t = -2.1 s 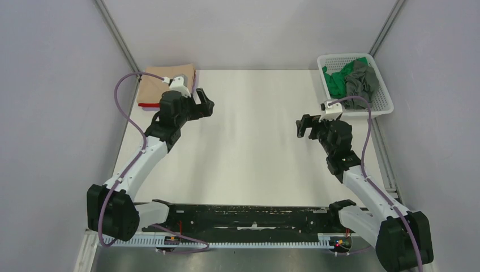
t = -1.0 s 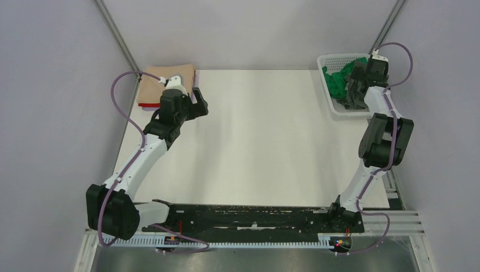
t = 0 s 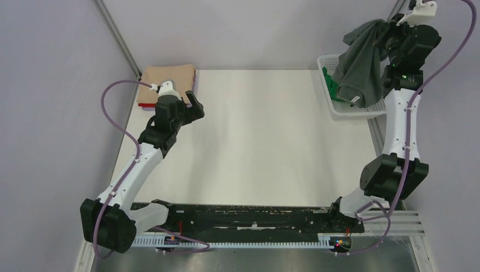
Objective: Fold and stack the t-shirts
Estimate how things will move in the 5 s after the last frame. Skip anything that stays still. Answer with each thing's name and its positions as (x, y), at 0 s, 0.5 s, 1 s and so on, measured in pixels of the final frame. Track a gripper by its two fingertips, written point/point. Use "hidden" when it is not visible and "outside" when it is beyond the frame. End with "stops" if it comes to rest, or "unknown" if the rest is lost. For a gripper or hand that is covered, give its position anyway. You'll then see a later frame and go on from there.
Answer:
dark grey t-shirt: (363, 65) (284, 55) (267, 115) (270, 129) (271, 130) (271, 130) (271, 130) (271, 130) (269, 130) (264, 123) (260, 107)
robot's left gripper: (182, 112)/(201, 105) (178, 123)/(197, 114) (173, 126)/(192, 116) (200, 126)/(218, 119) (226, 136)/(241, 132) (241, 132)/(246, 130) (242, 133)/(242, 133) (242, 132)/(242, 132) (241, 130)/(241, 130) (225, 116)/(225, 116) (195, 69)/(195, 69)
robot's right gripper: (378, 23)/(378, 23) (299, 18)/(299, 18) (289, 73)/(292, 72) (295, 101)/(316, 99) (279, 131)/(298, 122) (279, 136)/(297, 127) (275, 141)/(289, 135) (275, 139)/(284, 136) (282, 141)/(283, 141) (306, 125)/(306, 125) (333, 80)/(334, 80)

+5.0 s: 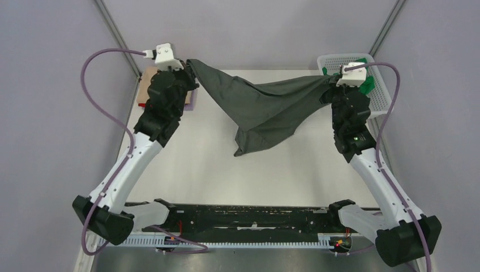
dark grey t-shirt: (259, 106) (257, 89) (255, 120) (250, 135) (250, 135) (250, 135) (250, 135) (250, 135) (253, 116) (250, 99) (249, 113)
robot's left gripper: (190, 65)/(190, 65) (143, 65)/(143, 65) (162, 70)/(162, 70) (180, 116)/(199, 111) (222, 138)/(241, 140) (228, 147)/(239, 149) (230, 146)/(235, 147) (231, 139)/(231, 139) (216, 99)/(216, 99) (168, 61)/(168, 61) (142, 64)/(142, 64)
robot's right gripper: (338, 76)/(338, 76) (362, 65)/(362, 65) (323, 70)/(324, 70) (297, 109)/(297, 109) (297, 112)/(297, 112) (297, 113)/(297, 113) (297, 114)/(297, 114) (298, 114)/(298, 114) (308, 96)/(308, 96) (338, 61)/(339, 61) (363, 75)/(363, 74)

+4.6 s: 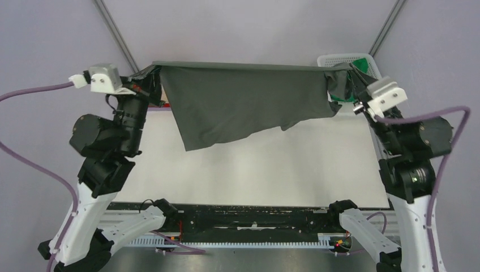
dark grey t-shirt: (244, 99) (251, 119) (253, 141) (253, 151) (253, 151) (252, 150) (252, 150) (252, 148) (252, 144) stops
robot's left gripper: (157, 62)/(157, 62) (146, 59)/(146, 59) (205, 69)/(205, 69) (193, 88)/(212, 87) (206, 120)/(224, 117) (204, 125)/(222, 121) (205, 124)/(222, 120) (208, 124)/(225, 120) (208, 125)/(225, 120) (205, 113)/(223, 109) (202, 117)/(220, 112)
robot's right gripper: (349, 62)/(349, 61) (361, 71)/(361, 70) (304, 75)/(306, 73) (284, 95)/(302, 85) (274, 118)/(290, 113) (279, 108)/(295, 106) (284, 92)/(301, 89) (269, 107)/(285, 104) (262, 100)/(276, 92) (272, 91)/(289, 85) (285, 128)/(303, 125)

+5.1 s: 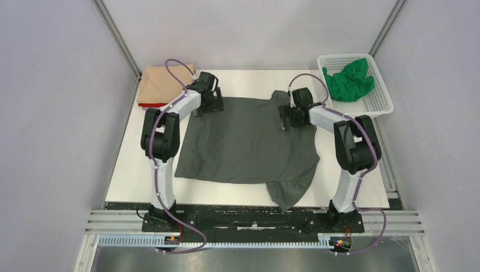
dark grey t-shirt: (252, 144) (256, 129) (259, 123) stops
robot's left gripper: (203, 115)/(220, 111) (207, 105)/(224, 101) (209, 102)/(227, 98) (185, 140)/(204, 132) (182, 171)/(195, 161) (187, 165)/(195, 154) (189, 163)/(196, 153) (195, 156)/(195, 156) stops
robot's right gripper: (285, 127)/(304, 124) (288, 107)/(307, 106) (289, 98)/(308, 97) (299, 91)/(320, 92) (299, 88)/(319, 90) (298, 92)/(318, 92) (297, 93)/(318, 93) (299, 94)/(320, 95) (288, 119)/(309, 114) (287, 185)/(300, 174) (290, 178)/(299, 171)

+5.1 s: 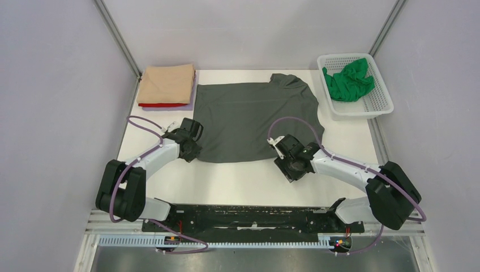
dark grey t-shirt: (259, 122) (258, 125) (256, 133) (255, 129) (256, 125) (256, 122) stops
robot's left gripper: (196, 155)/(196, 155) (194, 157)/(194, 157) (190, 168)/(190, 168) (194, 152)/(194, 152) (193, 140)/(193, 140) (192, 133)/(192, 133) (183, 133)/(196, 119) (188, 129)/(202, 115) (194, 142)/(208, 130) stops
robot's right gripper: (289, 177)/(298, 170) (294, 176)/(294, 176) (297, 189)/(297, 189) (296, 164)/(296, 163) (297, 139)/(297, 139) (295, 123)/(296, 123) (295, 108)/(301, 98) (296, 117)/(317, 109) (300, 138)/(311, 137) (307, 139)/(308, 139) (309, 132)/(314, 130)

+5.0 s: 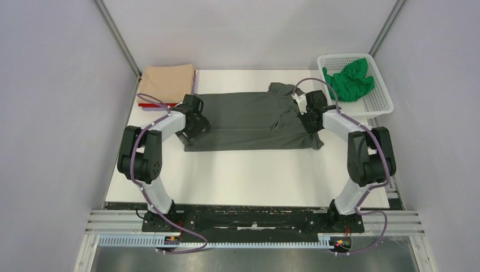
dark grey t-shirt: (256, 121) (256, 121) (256, 121) (256, 122) (255, 137) (255, 156) stops
robot's left gripper: (192, 143)/(206, 131) (192, 141)/(207, 129) (197, 133)/(212, 122) (195, 141)/(210, 129) (191, 157)/(207, 146) (182, 182)/(201, 171) (180, 164)/(199, 152) (181, 145)/(199, 133) (186, 111)/(202, 99) (190, 112)/(206, 103) (188, 128)/(201, 121)
robot's right gripper: (309, 132)/(313, 130) (298, 119)/(317, 109) (281, 127)/(299, 120) (282, 136)/(301, 131) (285, 156)/(304, 151) (286, 178)/(305, 171) (281, 158)/(300, 149) (283, 137)/(303, 132) (282, 112)/(302, 111) (282, 104)/(301, 104) (281, 106)/(300, 104)

